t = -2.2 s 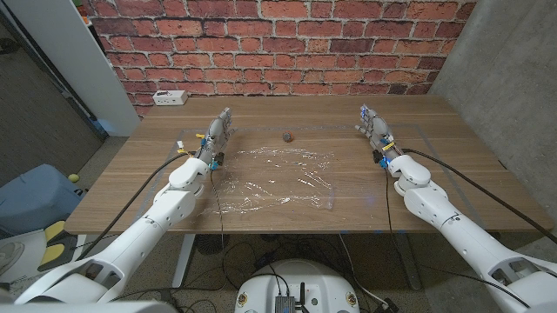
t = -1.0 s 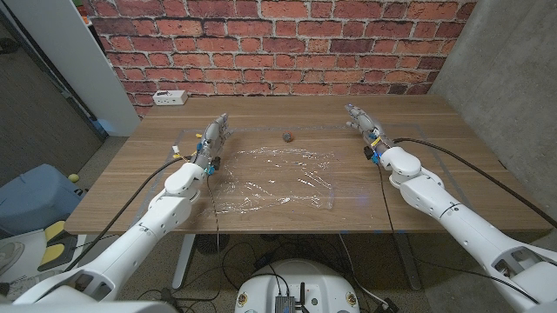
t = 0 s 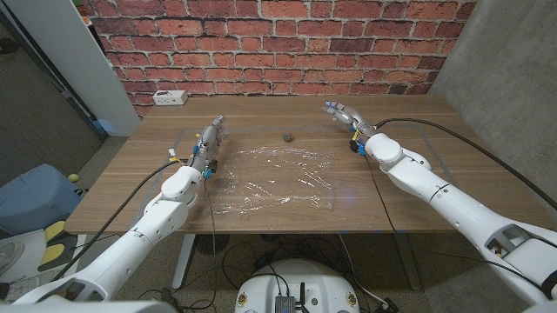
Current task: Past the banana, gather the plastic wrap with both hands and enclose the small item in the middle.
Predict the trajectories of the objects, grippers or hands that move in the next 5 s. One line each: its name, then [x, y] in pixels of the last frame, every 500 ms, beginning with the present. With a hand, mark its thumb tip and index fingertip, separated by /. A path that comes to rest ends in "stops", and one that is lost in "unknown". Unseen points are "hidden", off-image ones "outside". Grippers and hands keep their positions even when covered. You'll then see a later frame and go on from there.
right robot hand: [333, 118]/[325, 106] [319, 116]/[315, 106] [307, 115]/[307, 106] [299, 119]/[299, 109] [292, 124]/[291, 113] [287, 129]/[285, 118] [284, 132]/[283, 122] [285, 136]/[282, 126] [286, 139]/[281, 131] [288, 141]/[282, 136] [290, 140]/[282, 136]

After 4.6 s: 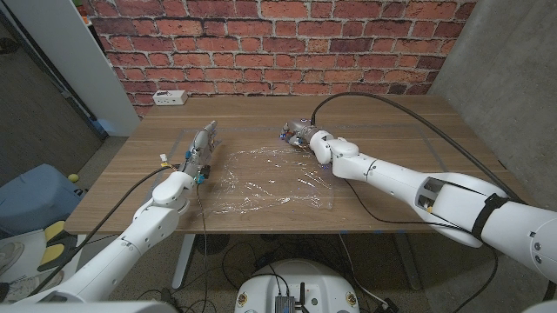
small red and grey toy strawberry: [288, 136] [289, 136] [290, 135] [292, 135] [292, 143] [292, 150] [292, 159] [287, 169] stops
left robot hand: [221, 141]/[215, 122] [221, 140]/[215, 120] [224, 139]/[218, 118] [227, 137]/[221, 117] [228, 137]/[223, 117] [229, 137]/[225, 117] stops
right robot hand: [289, 141]/[282, 136] [290, 140]/[282, 136] [291, 139]/[282, 134] [292, 139]/[283, 135] [293, 146]/[283, 142] [293, 154]/[283, 150] [293, 163]/[283, 157] [291, 172]/[280, 166] [288, 178]/[280, 169] [285, 181]/[281, 163] [295, 164]/[296, 149]

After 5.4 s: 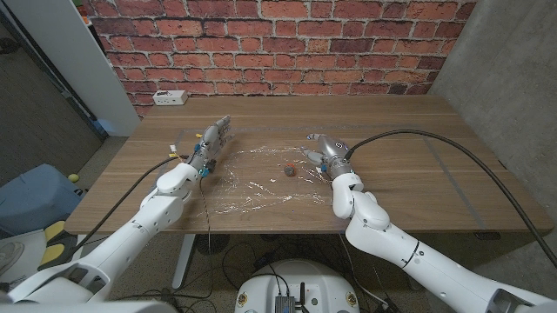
left robot hand: [233, 135]/[229, 116] [235, 133]/[231, 115] [237, 131]/[232, 114] [236, 131]/[232, 113] [236, 132]/[233, 114] [235, 134]/[240, 122] [237, 138]/[245, 135] [238, 143]/[239, 144] [236, 146]/[233, 147] [234, 148]/[232, 148] [233, 150]/[231, 150]
right robot hand: [303, 150]/[308, 137] [315, 152]/[323, 140] [326, 153]/[338, 143] [330, 154]/[335, 147] [332, 155]/[332, 150] [329, 149]/[329, 145] [325, 143]/[324, 140] [316, 141]/[315, 140] [307, 136]/[306, 135] [297, 134]/[297, 131] [286, 133]/[286, 130]

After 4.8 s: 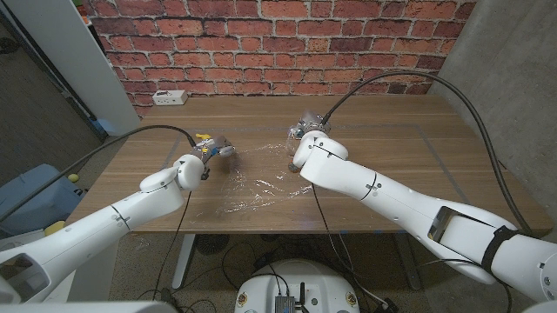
small red and grey toy strawberry: [294, 166] [292, 166] [287, 165] [285, 163] hidden hidden hidden hidden [271, 156] stops
clear plastic wrap: [270, 172] [266, 171] [263, 171] [261, 173] [259, 175] [256, 176] stops
left robot hand: [233, 150]/[231, 150] [231, 151]/[230, 151] [229, 152]/[227, 151] [227, 152]/[225, 151] [227, 151]/[226, 150] [228, 148]/[229, 145] [229, 146]/[233, 141] [232, 144]/[236, 139] [235, 143]/[238, 136] [239, 145]/[242, 132] [255, 154]/[253, 137]
right robot hand: [291, 133]/[292, 130] [278, 132]/[278, 130] [265, 134]/[265, 133] [258, 138]/[257, 140] [253, 140]/[251, 147] [244, 137]/[246, 150] [248, 130]/[247, 139] [255, 128]/[253, 128] [263, 127]/[259, 118] [264, 141]/[260, 131] [274, 155]/[269, 143]

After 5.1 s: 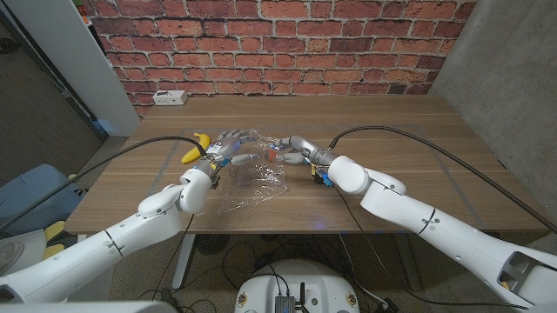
left robot hand: [259, 156]/[255, 138] [265, 168]/[265, 150] [268, 178]/[267, 159] [267, 188]/[265, 167] [266, 195]/[263, 173] [262, 196]/[259, 178] [256, 192]/[252, 174] [254, 188]/[245, 164] [248, 187]/[233, 165] [244, 181]/[233, 166] [244, 177]/[238, 167]
right robot hand: [276, 157]/[272, 145] [288, 169]/[284, 156] [295, 178]/[291, 162] [303, 186]/[293, 168] [309, 191]/[296, 173] [310, 195]/[296, 177] [309, 197]/[295, 177] [307, 197]/[294, 176] [307, 197]/[293, 175] stops

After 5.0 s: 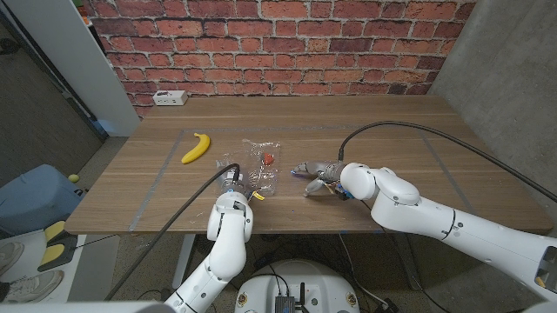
small red and grey toy strawberry: [267, 158] [268, 156] [271, 156] [274, 160] [278, 163] stops
clear plastic wrap: [252, 170] [253, 167] [259, 163] [261, 165] [259, 170] [259, 168] [260, 166] [263, 162] [269, 157] stops
left robot hand: [244, 177]/[238, 167] [249, 177]/[245, 167] [259, 177]/[254, 166] [263, 178]/[260, 168] [265, 178]/[265, 170] [261, 172]/[263, 166] [257, 166]/[261, 162] [258, 158]/[262, 159] [264, 156]/[270, 153] [261, 160]/[267, 154] [259, 168]/[265, 162]
right robot hand: [305, 194]/[292, 172] [305, 194]/[292, 169] [298, 189]/[291, 159] [295, 179]/[289, 157] [291, 171]/[287, 168] [289, 168]/[287, 153] [288, 165]/[286, 139] [289, 162]/[290, 136] [292, 160]/[291, 141] [292, 160]/[285, 145] [286, 166]/[280, 143]

